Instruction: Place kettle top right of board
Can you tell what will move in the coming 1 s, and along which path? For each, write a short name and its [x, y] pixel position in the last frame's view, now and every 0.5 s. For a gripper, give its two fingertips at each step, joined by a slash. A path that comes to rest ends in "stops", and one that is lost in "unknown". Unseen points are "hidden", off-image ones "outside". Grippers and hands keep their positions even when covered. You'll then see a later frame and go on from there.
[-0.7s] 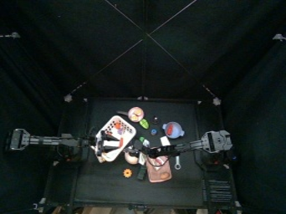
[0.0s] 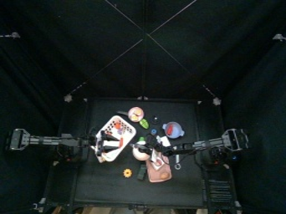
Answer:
white toy kettle: [141, 151] [161, 121] [168, 113]
right gripper: [132, 144]/[131, 146] [157, 112]/[155, 114] [165, 105]/[163, 107]

